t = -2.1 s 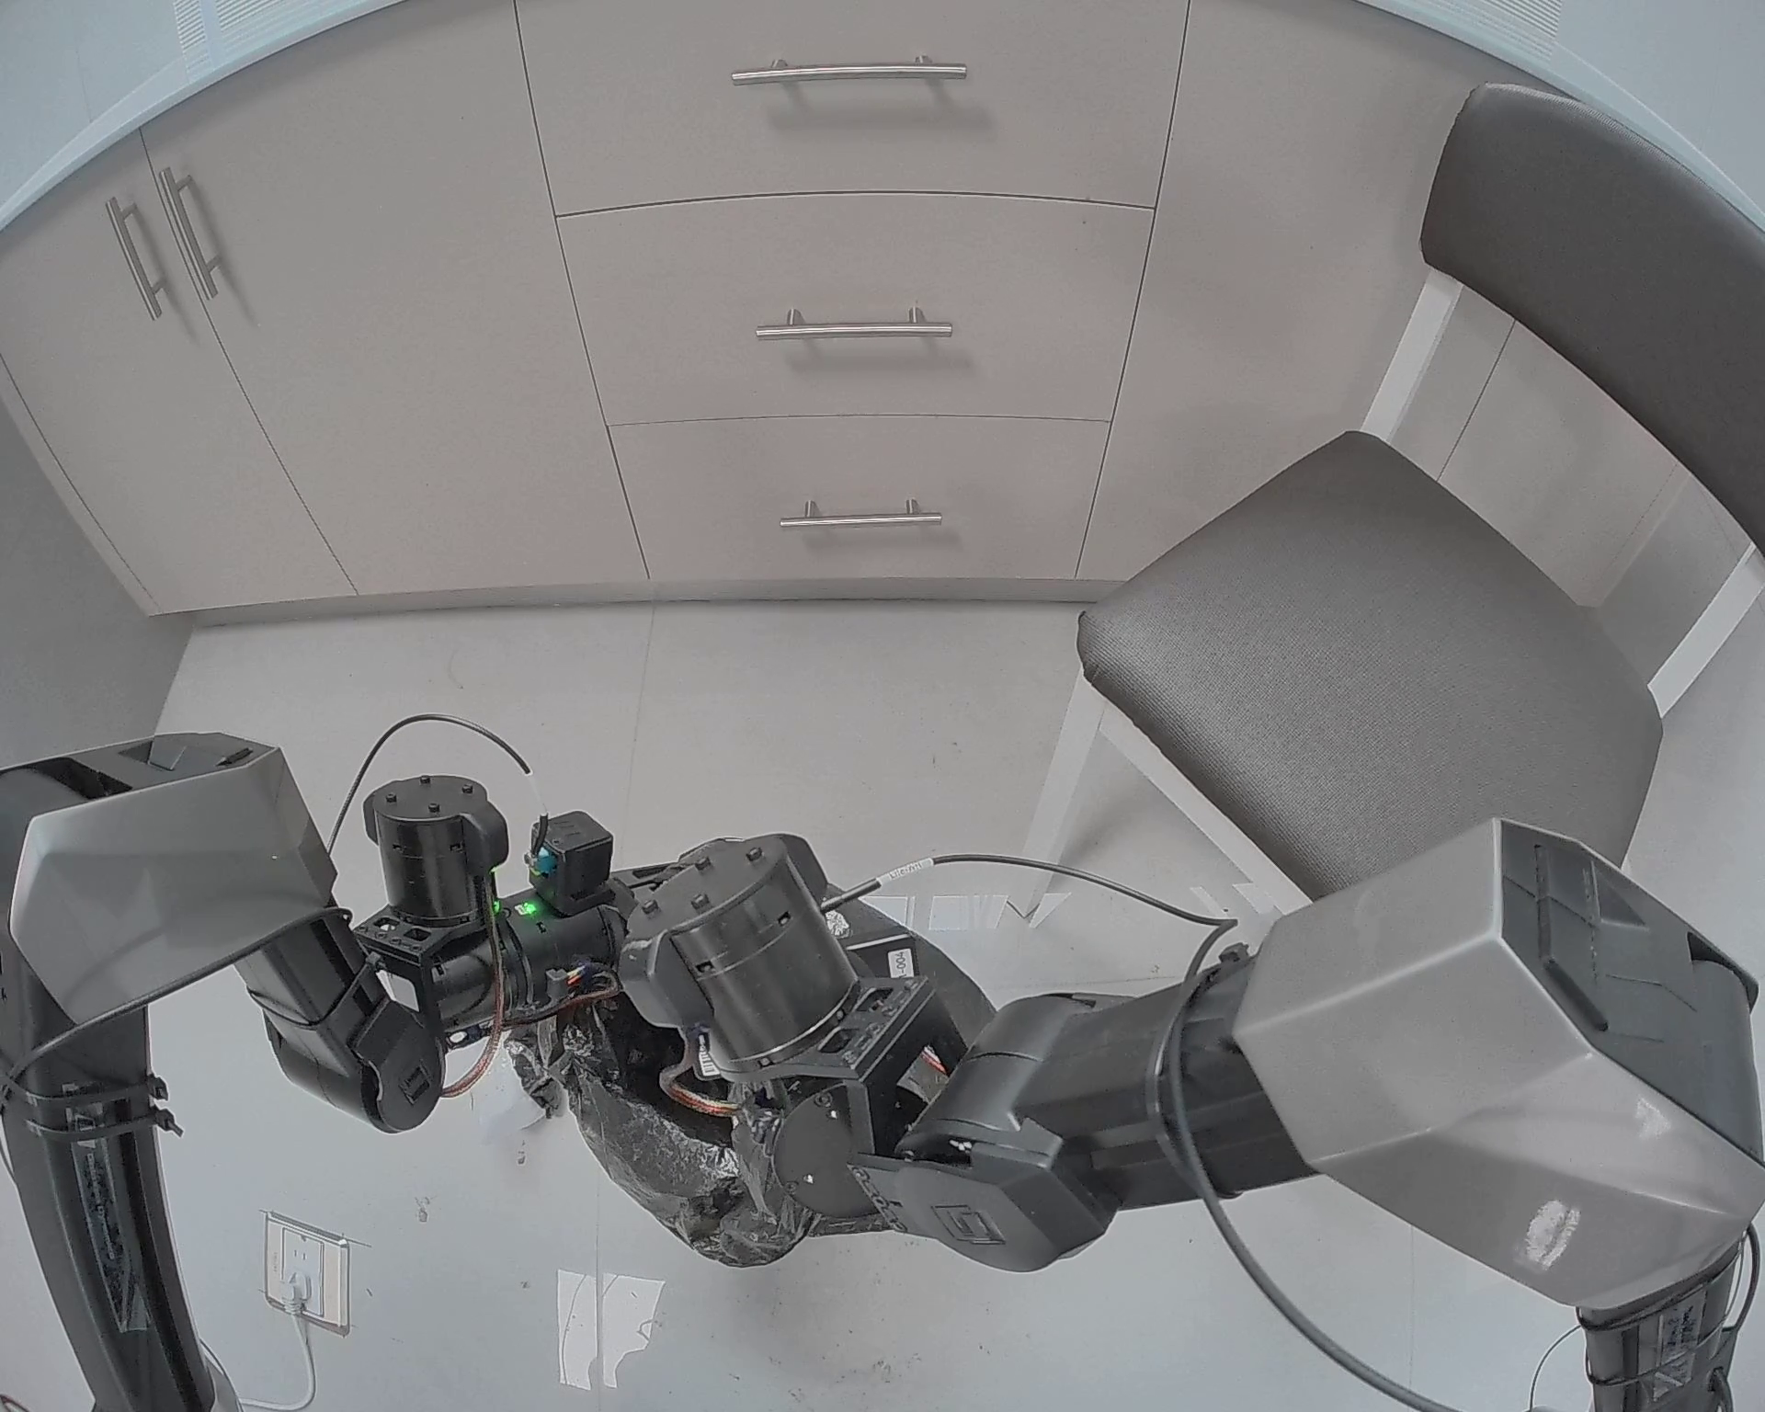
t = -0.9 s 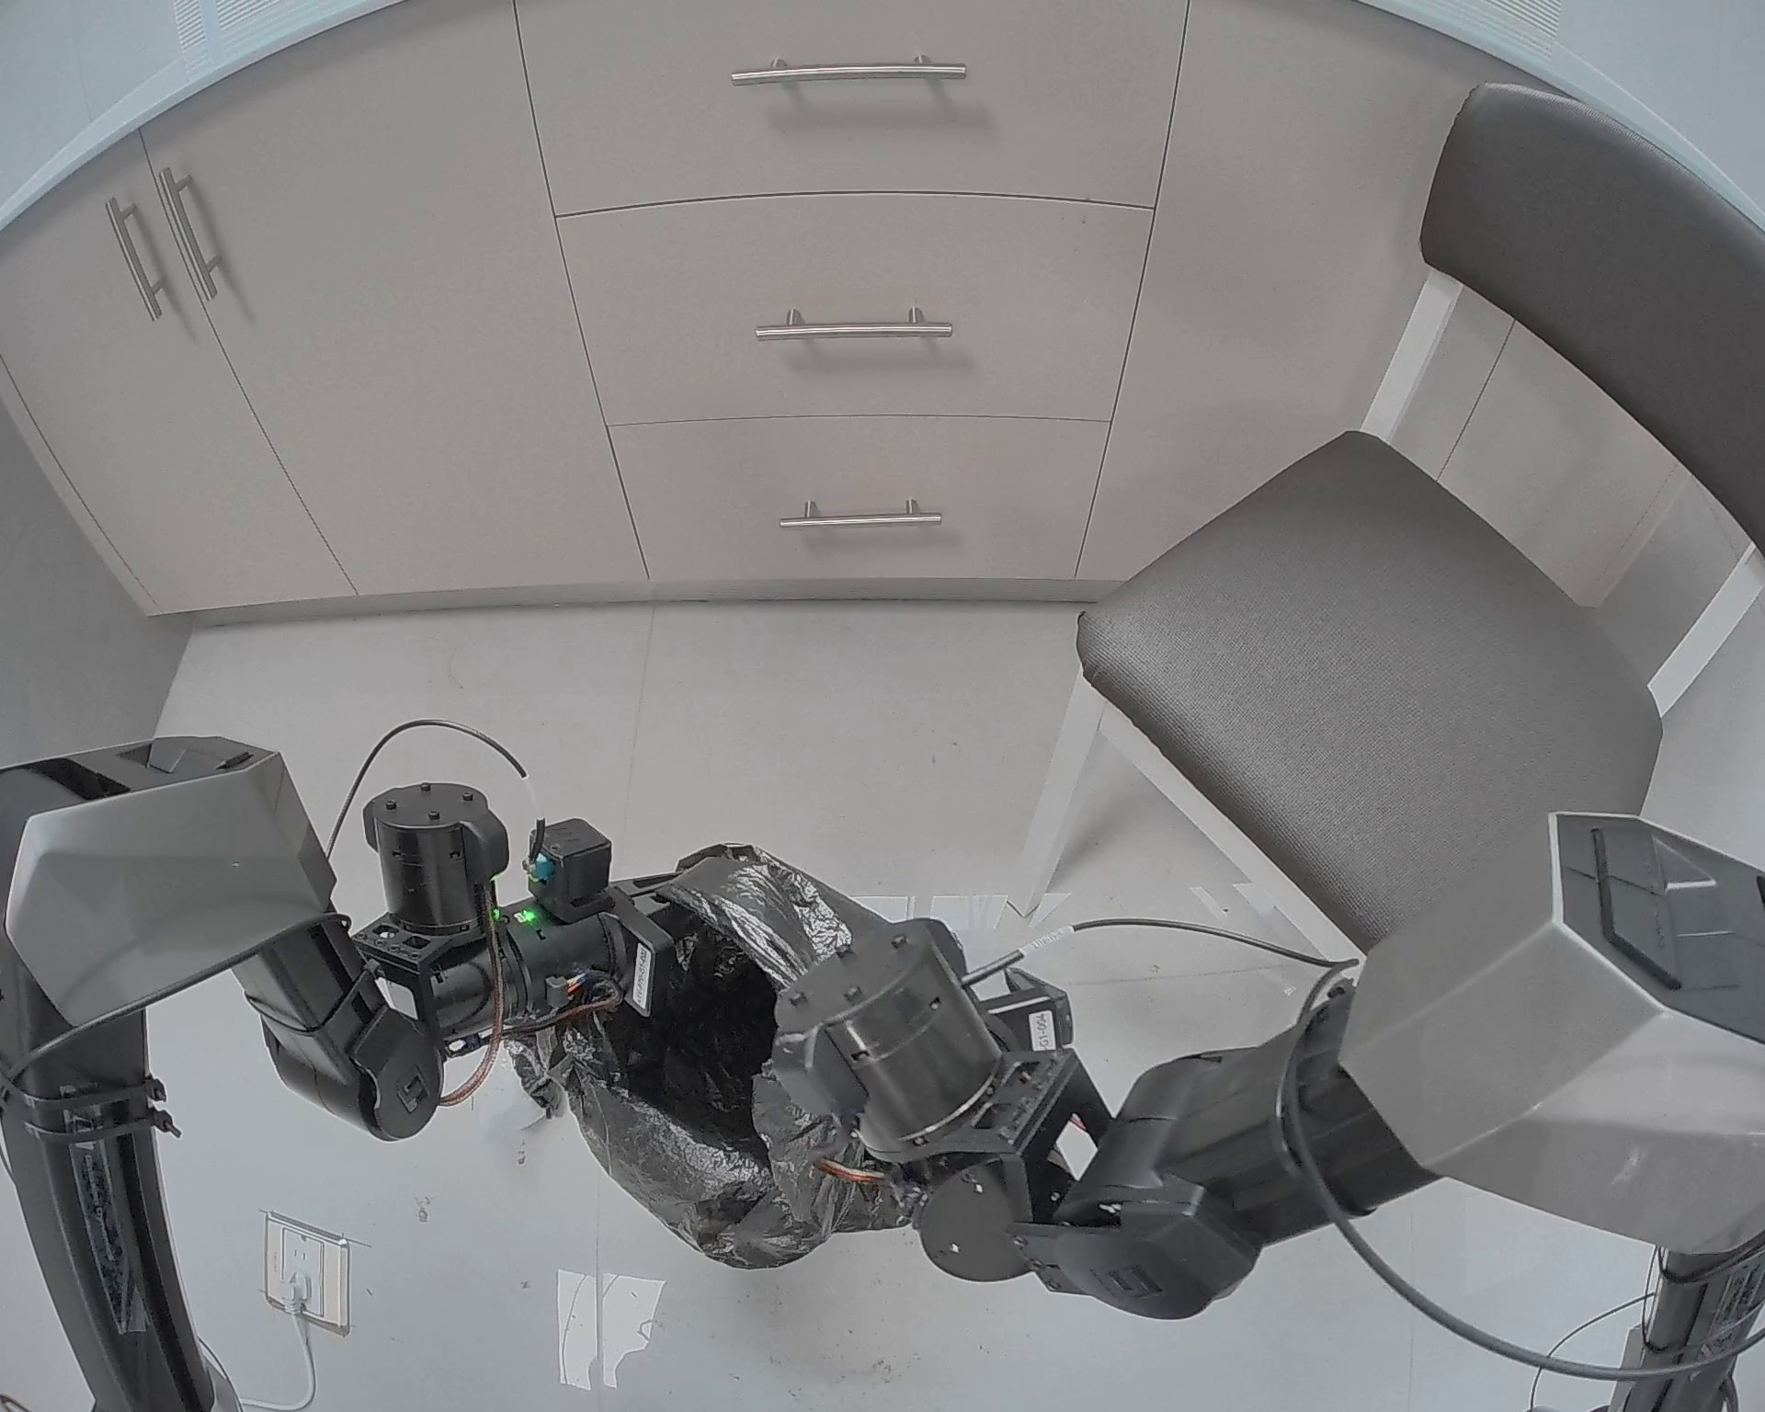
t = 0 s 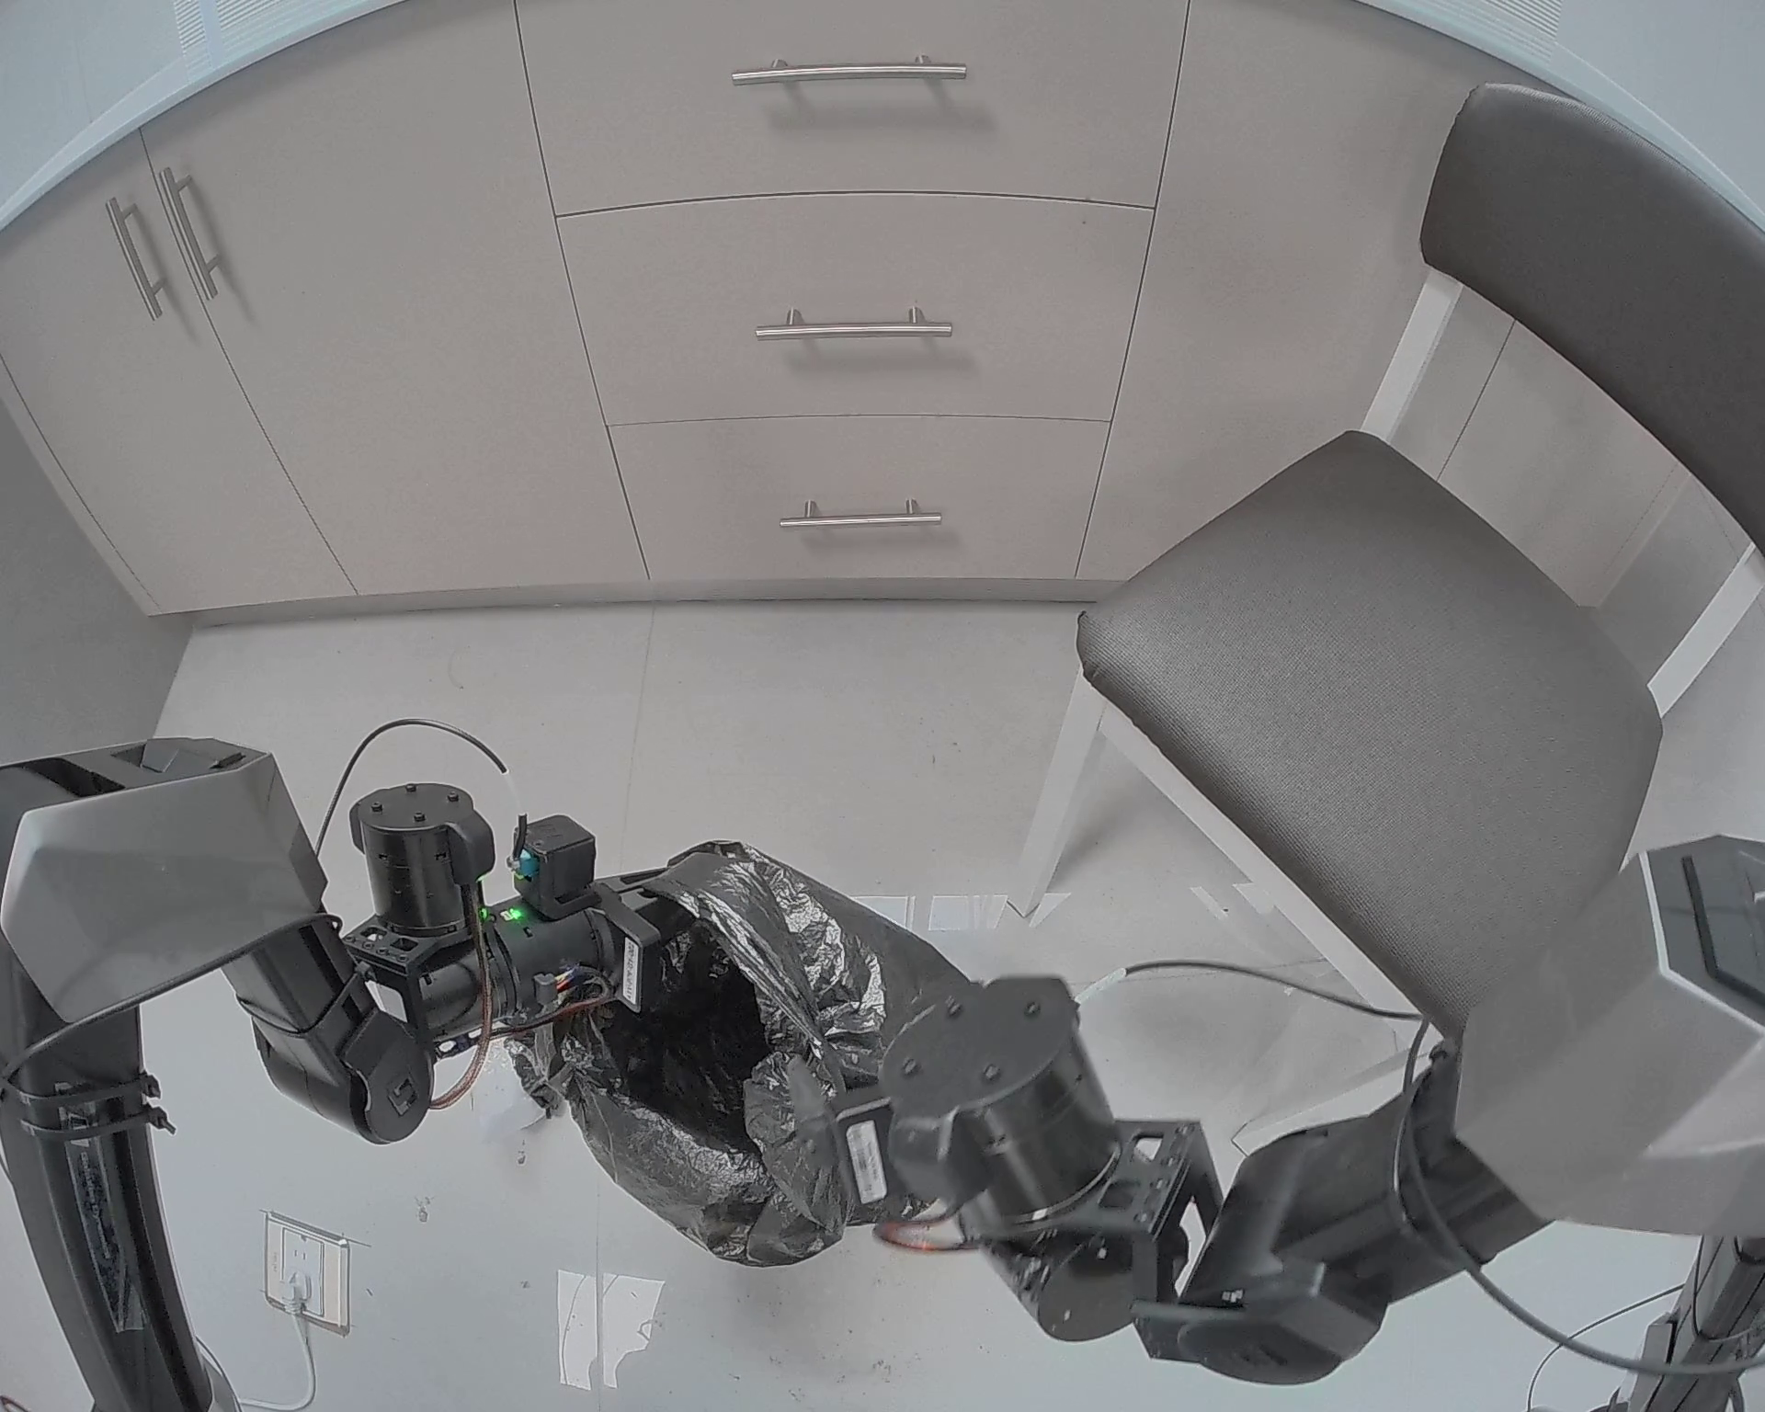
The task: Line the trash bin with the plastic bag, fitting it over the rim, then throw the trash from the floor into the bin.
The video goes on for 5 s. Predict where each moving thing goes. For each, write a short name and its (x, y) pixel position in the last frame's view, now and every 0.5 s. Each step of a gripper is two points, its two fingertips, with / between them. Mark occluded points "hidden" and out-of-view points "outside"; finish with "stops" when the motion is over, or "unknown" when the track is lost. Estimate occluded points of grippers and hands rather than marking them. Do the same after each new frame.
robot's right gripper: (799, 1048)/(979, 995) (892, 948)/(1050, 920) (945, 952)/(1089, 928) (933, 966)/(1077, 939) (886, 1073)/(1034, 1025) (858, 1102)/(1003, 1049) (835, 1088)/(975, 1035) (880, 1058)/(897, 1053) (865, 1054)/(869, 1053) (822, 1065)/(825, 1064) (811, 1071)/(814, 1070)

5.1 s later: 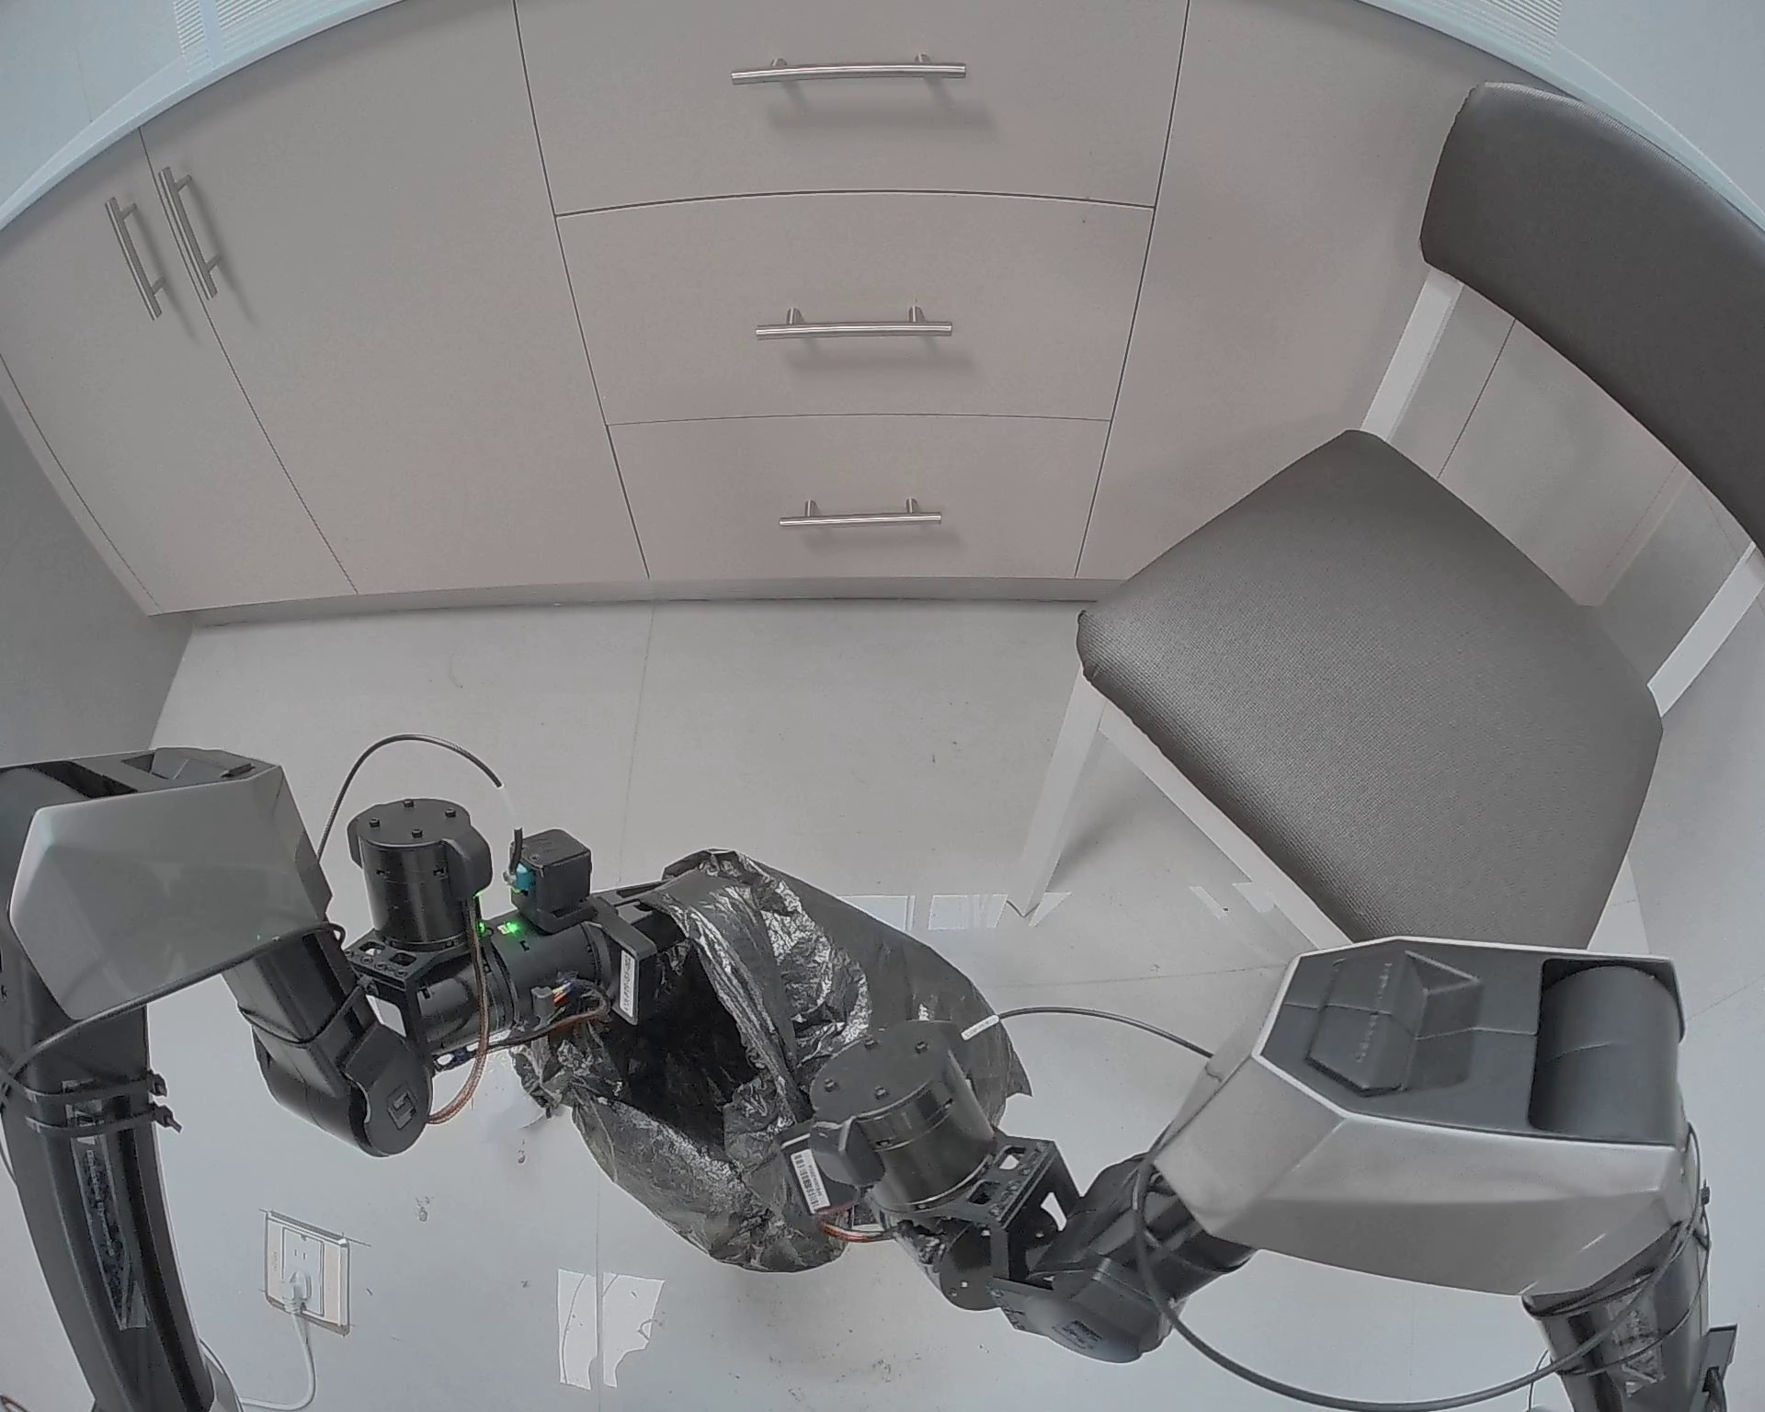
robot's right gripper: (826, 1068)/(830, 1067) (867, 1017)/(1005, 978) (880, 1000)/(1011, 962) (942, 927)/(1055, 913) (938, 978)/(1049, 960) (896, 1049)/(1009, 1020) (951, 997)/(1070, 976) (1009, 964)/(1131, 949) (1026, 989)/(1142, 967) (996, 1021)/(1108, 992) (926, 1036)/(1036, 1017)

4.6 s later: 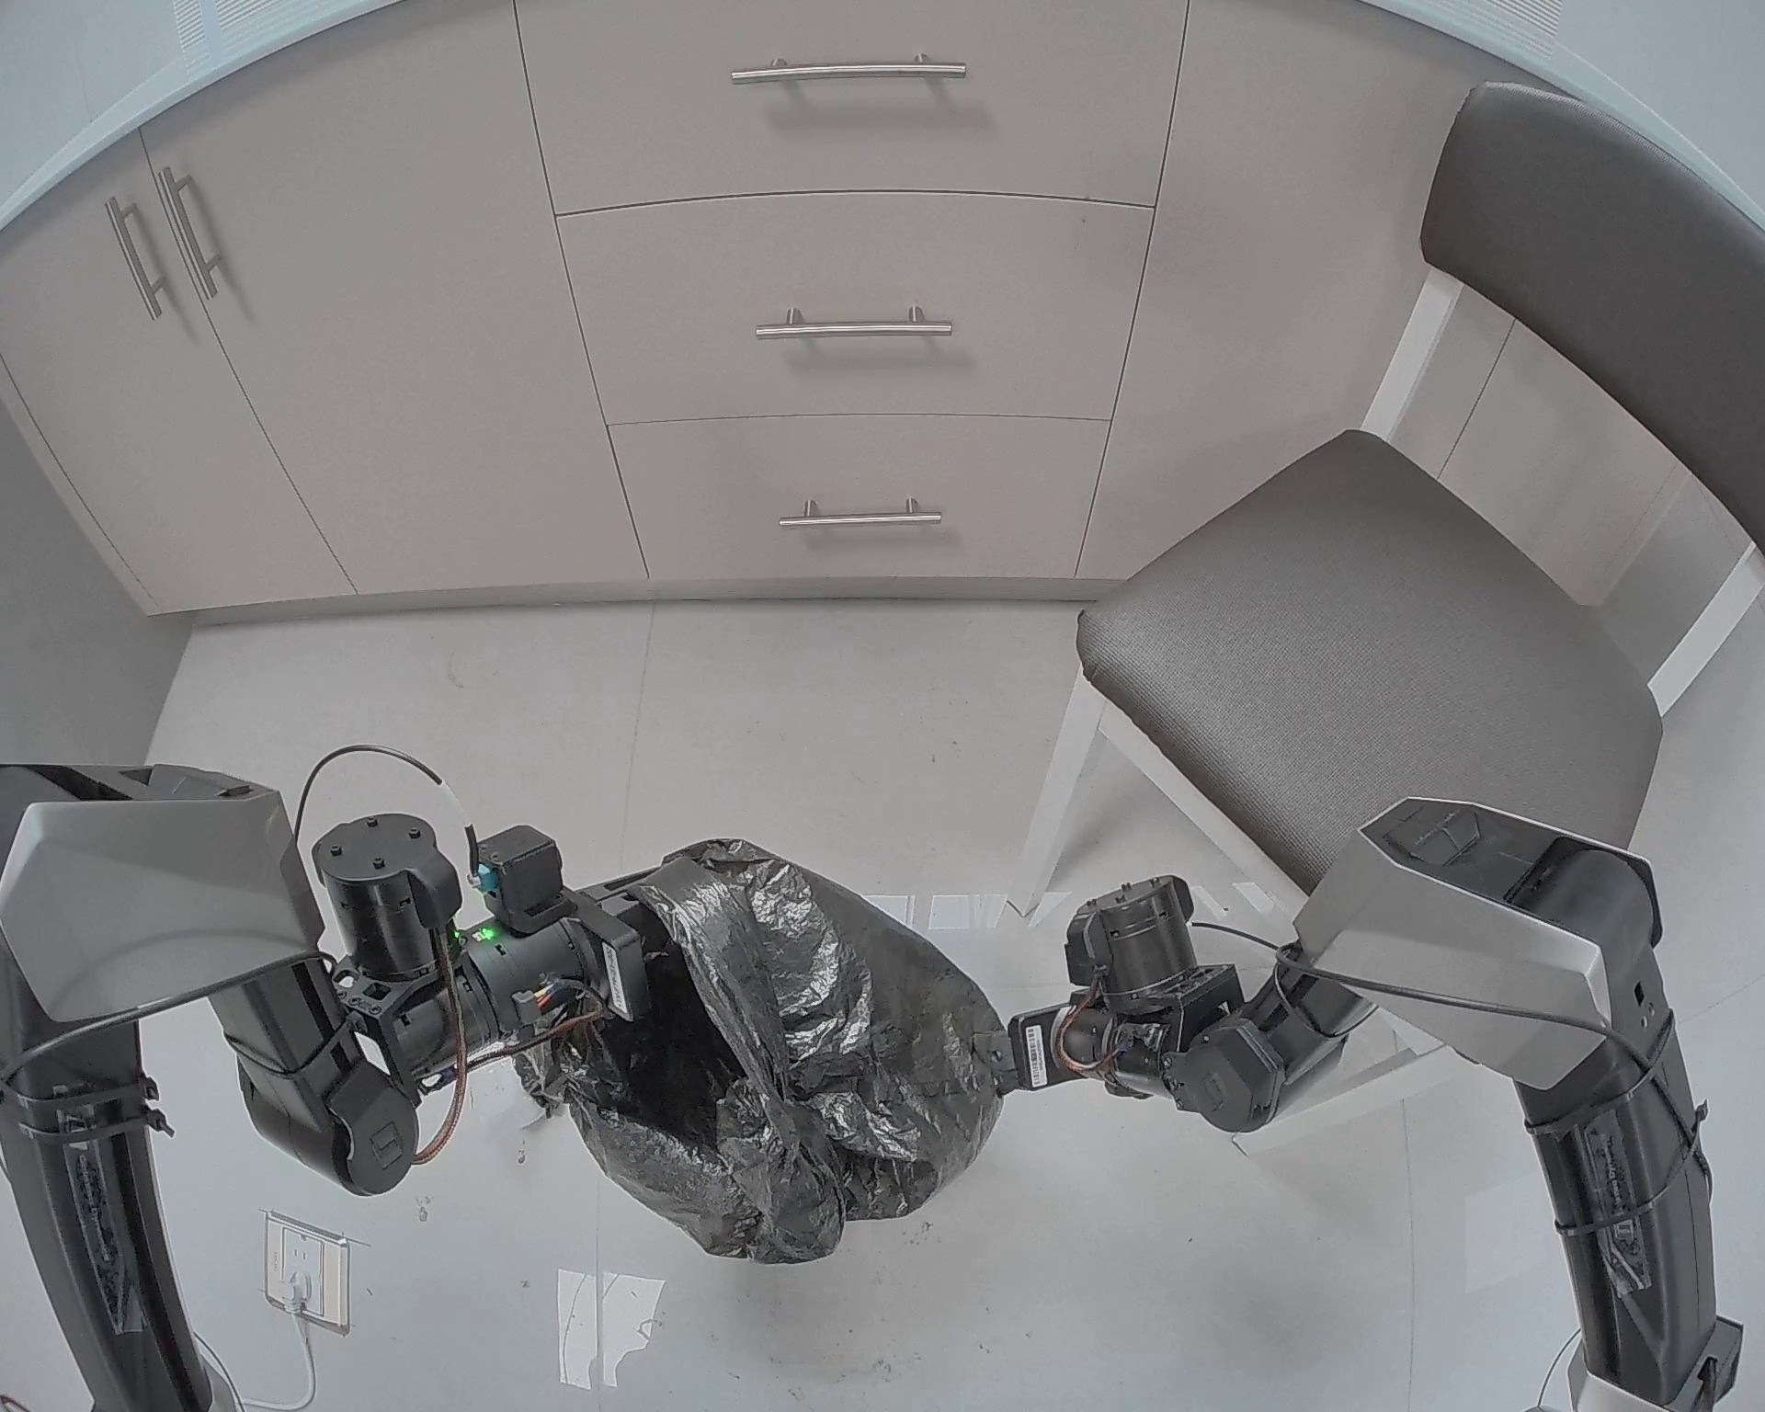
robot's right gripper: (980, 1026)/(1090, 998) (912, 1038)/(1023, 1022) (968, 1073)/(1083, 1038) (993, 1171)/(1107, 1105) (950, 1191)/(1058, 1111) (919, 1174)/(1027, 1092) (894, 1156)/(1002, 1074) (942, 1109)/(945, 1107) (910, 1097)/(913, 1094) (892, 1112)/(896, 1109) (854, 1122)/(975, 1039)

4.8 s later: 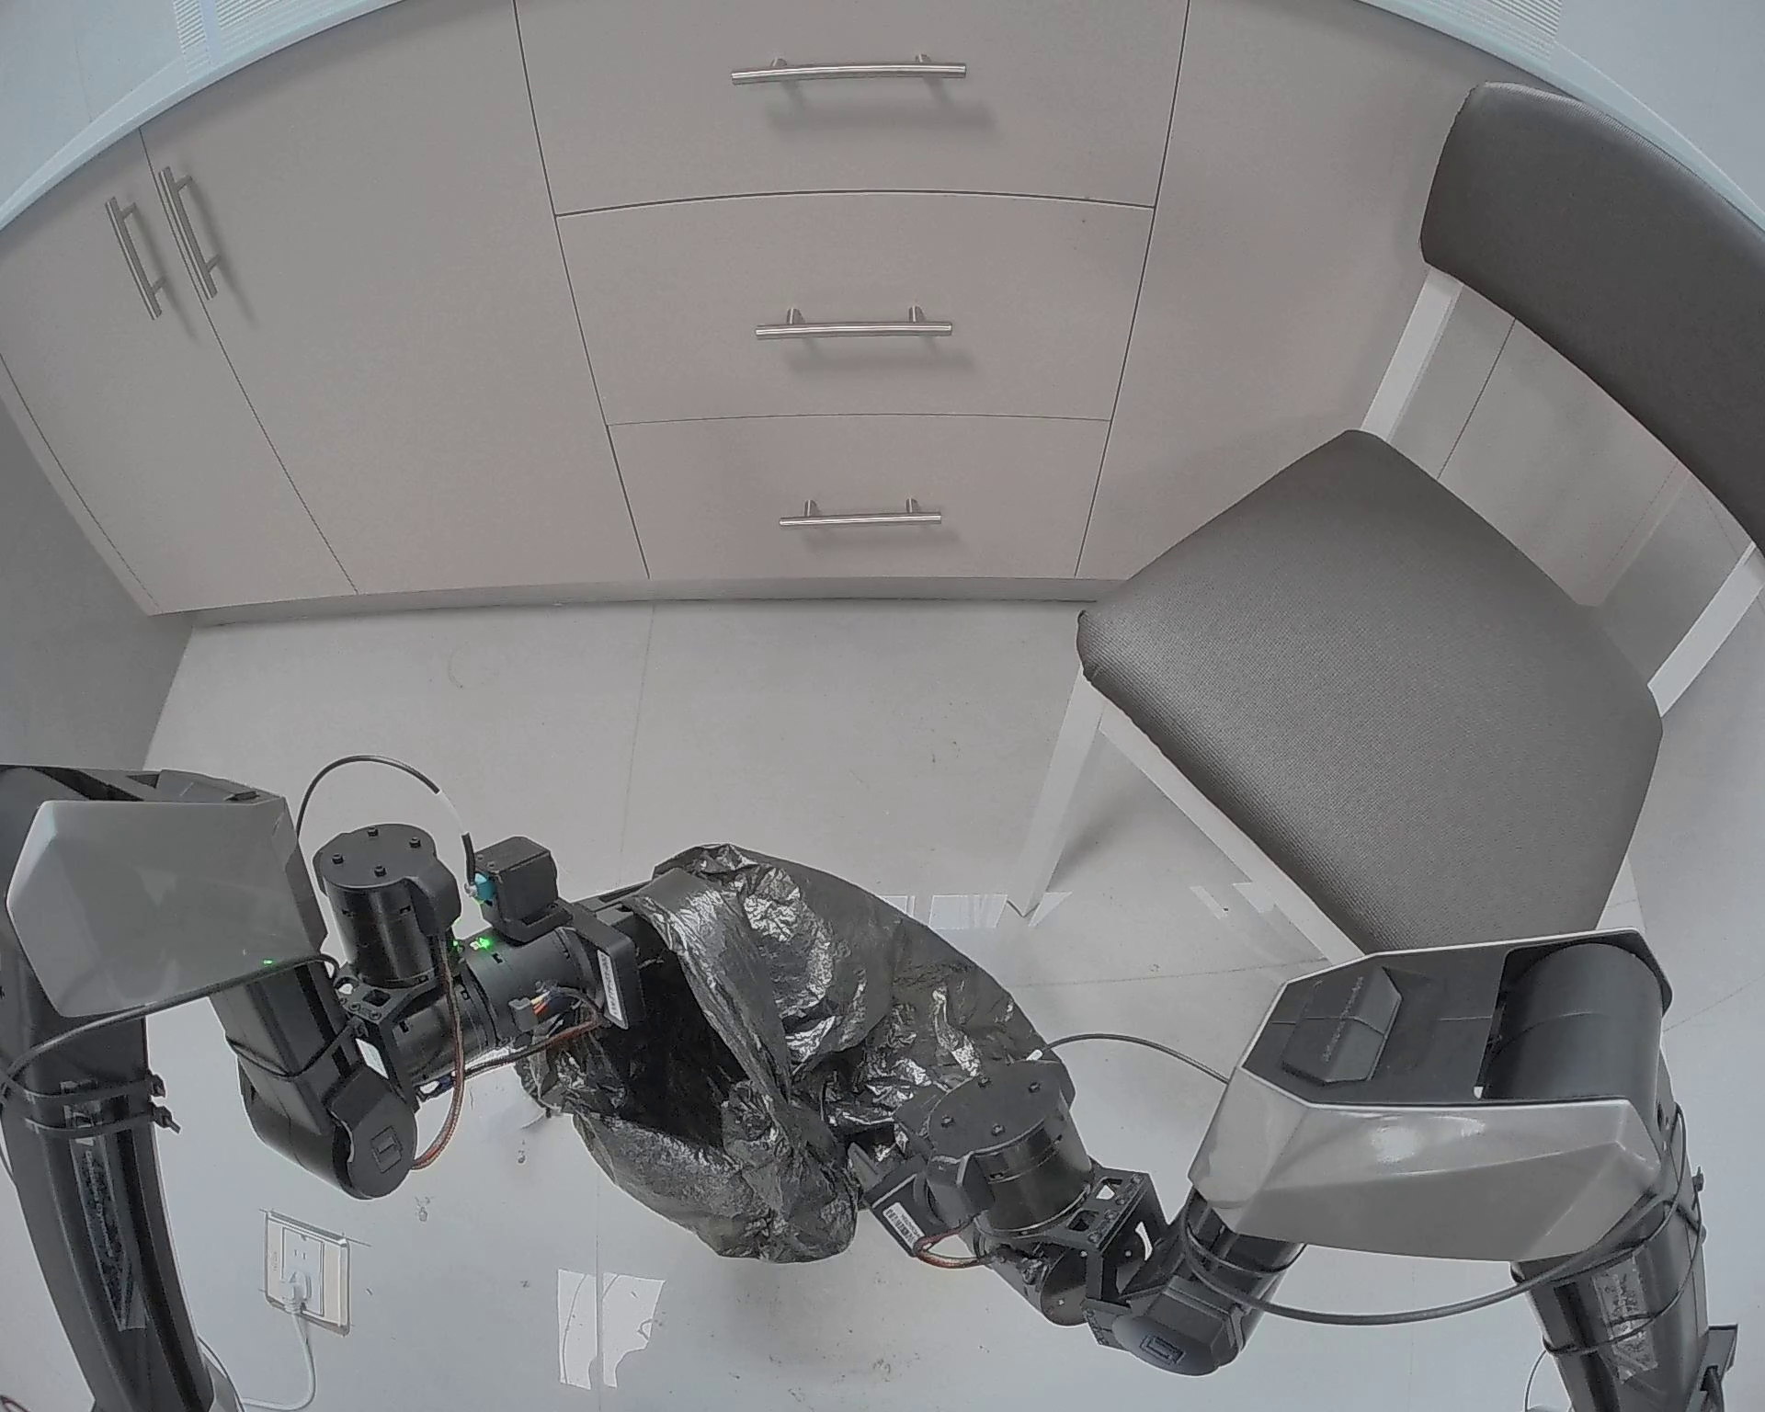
robot's right gripper: (858, 1134)/(942, 1072) (889, 1066)/(1012, 993) (930, 1042)/(1052, 977) (923, 1040)/(1050, 974) (905, 944)/(1044, 900) (933, 911)/(1072, 874) (870, 997)/(1004, 949) (843, 1032)/(971, 981) (836, 1049)/(959, 996) (849, 1074)/(967, 1013) (839, 1020)/(968, 962)

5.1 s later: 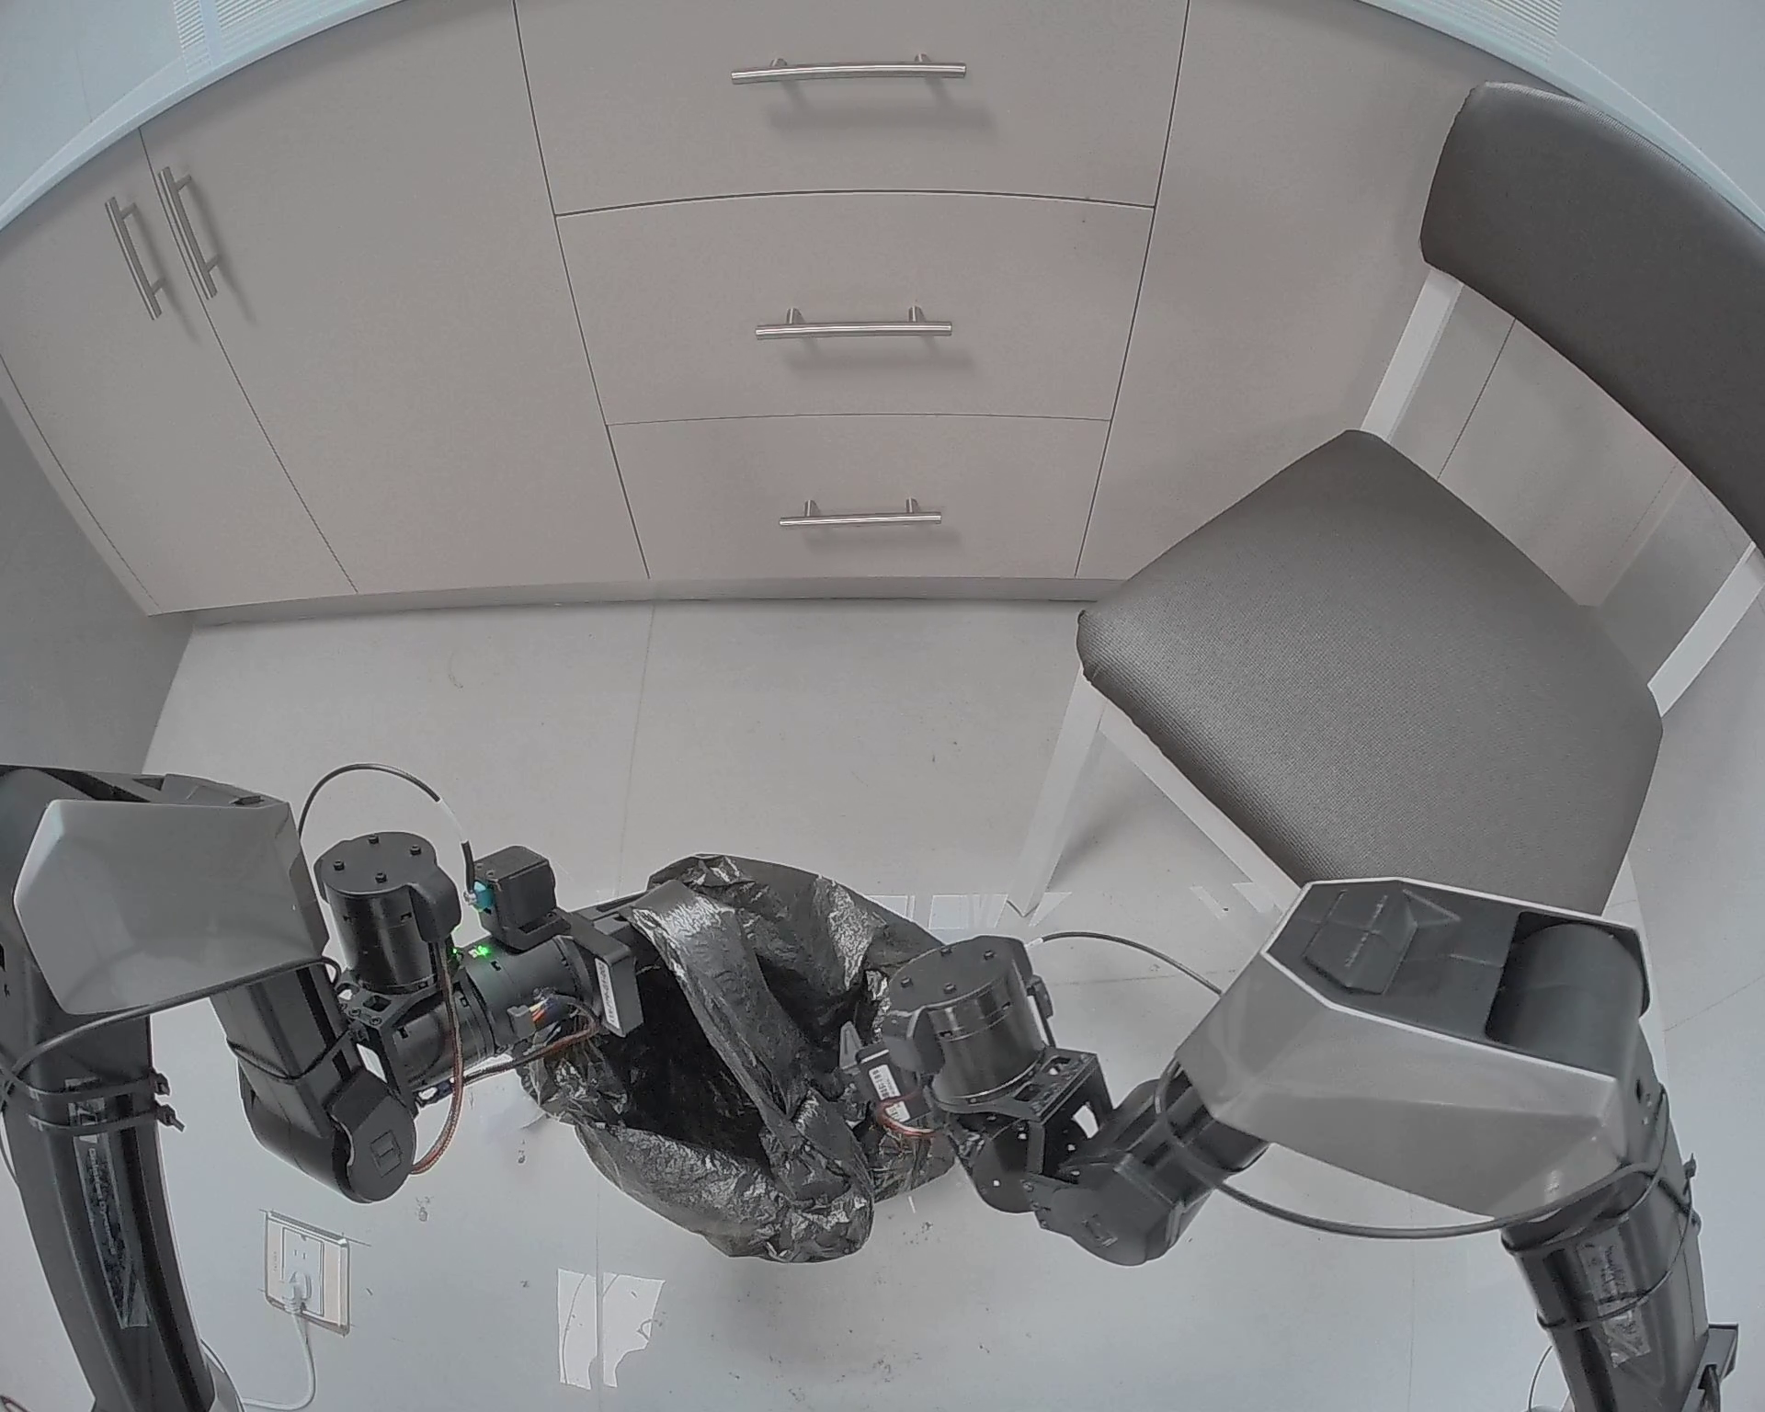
robot's right gripper: (854, 1015)/(986, 957) (967, 920)/(1093, 883) (1015, 932)/(1127, 899) (993, 990)/(1101, 953) (951, 998)/(1055, 984) (926, 1011)/(1028, 1005) (990, 1058)/(1088, 1009) (991, 1096)/(1070, 1007) (945, 1145)/(1015, 1044) (907, 1168)/(976, 1060) (891, 1145)/(960, 1037)

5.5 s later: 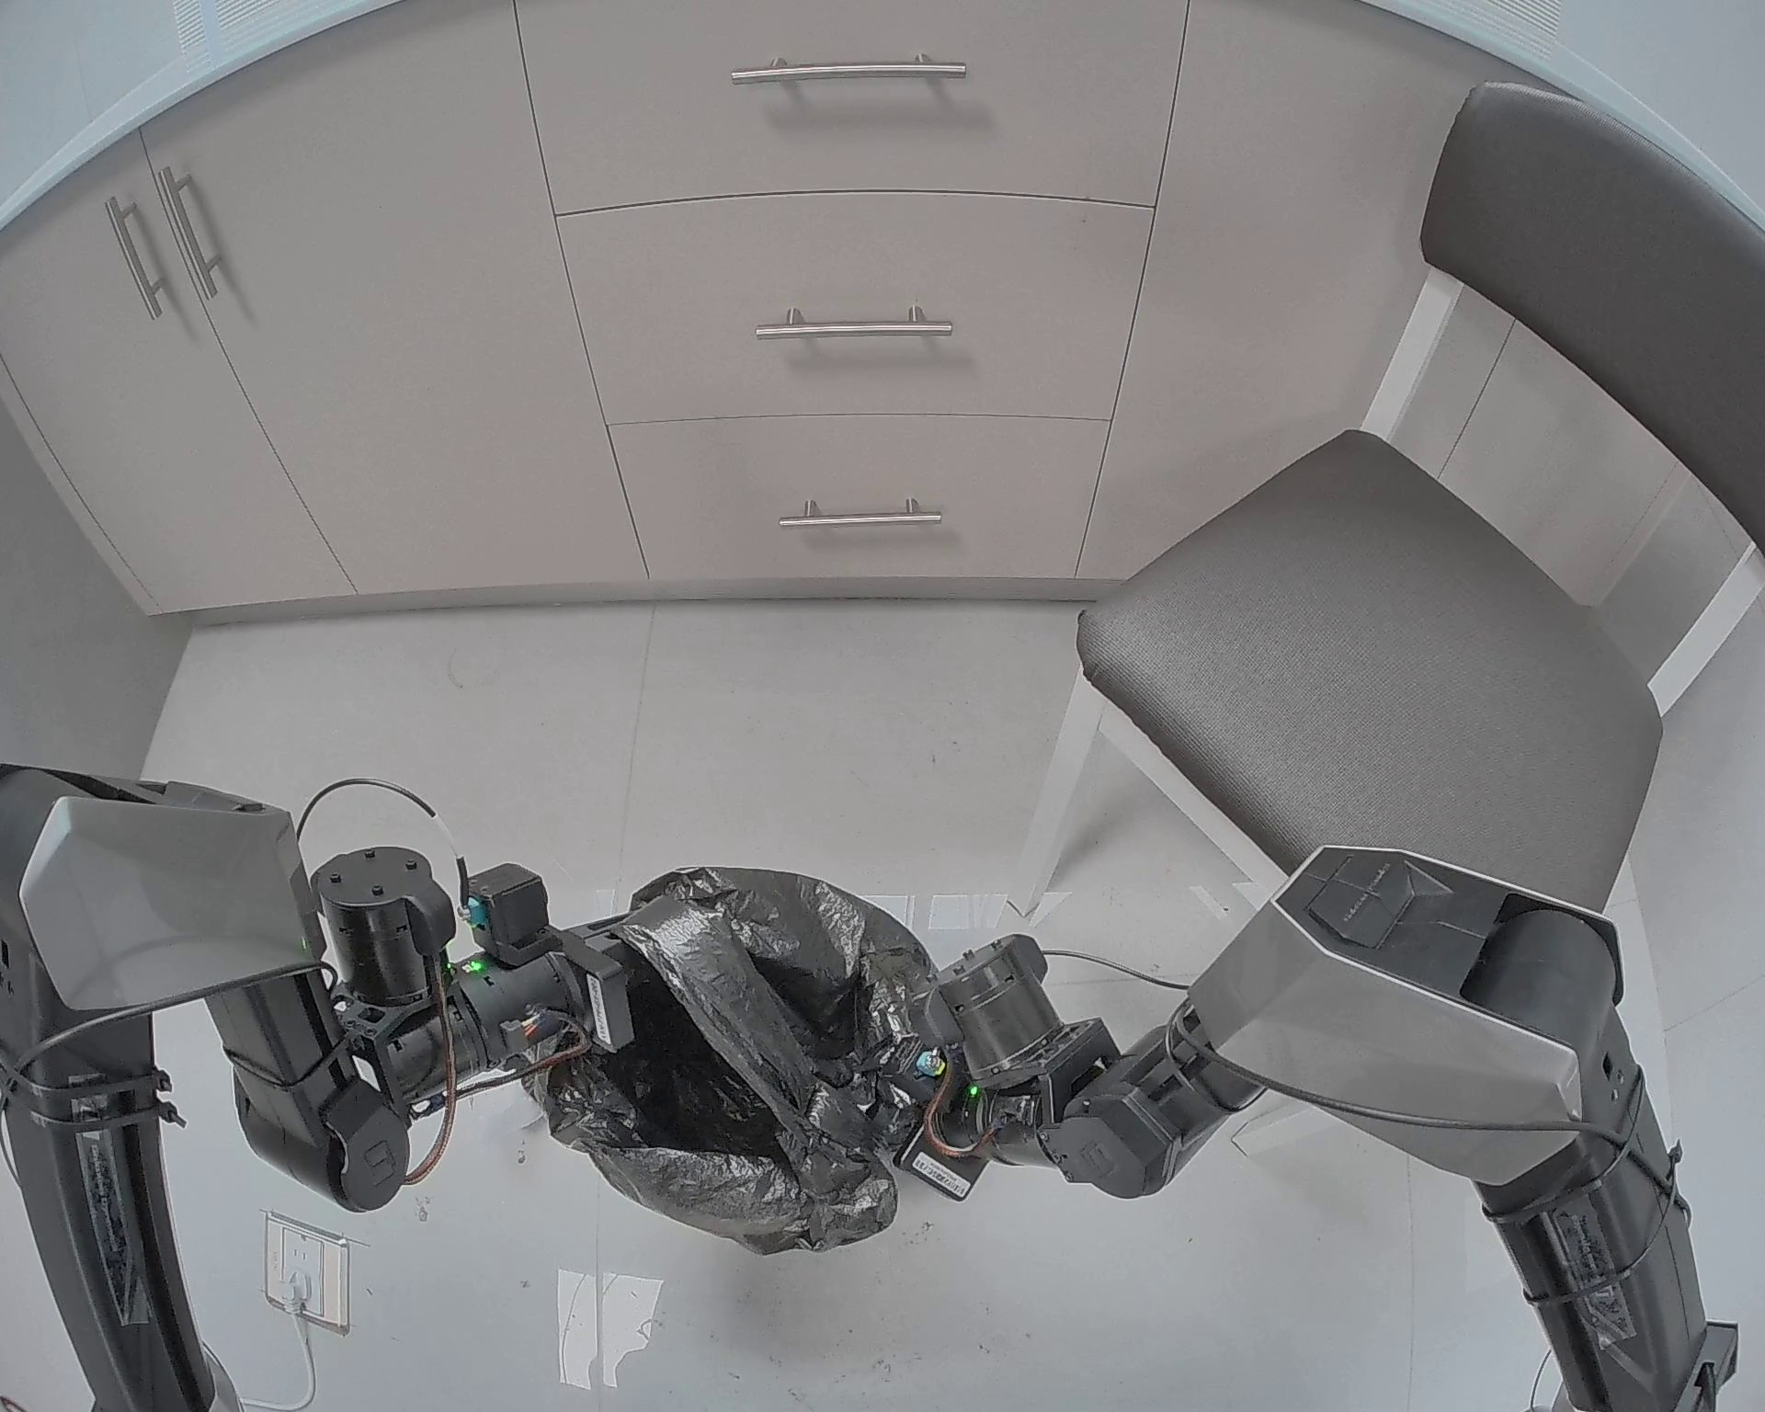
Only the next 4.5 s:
robot's right gripper: (912, 1099)/(915, 1094) (909, 1090)/(912, 1085) (908, 1058)/(912, 1053) (903, 1032)/(906, 1027) (901, 1042)/(904, 1037) (872, 1060)/(875, 1055) (813, 1057)/(816, 1052) (852, 1016)/(856, 1011) (863, 1105)/(870, 1097) (727, 1215)/(837, 1094)

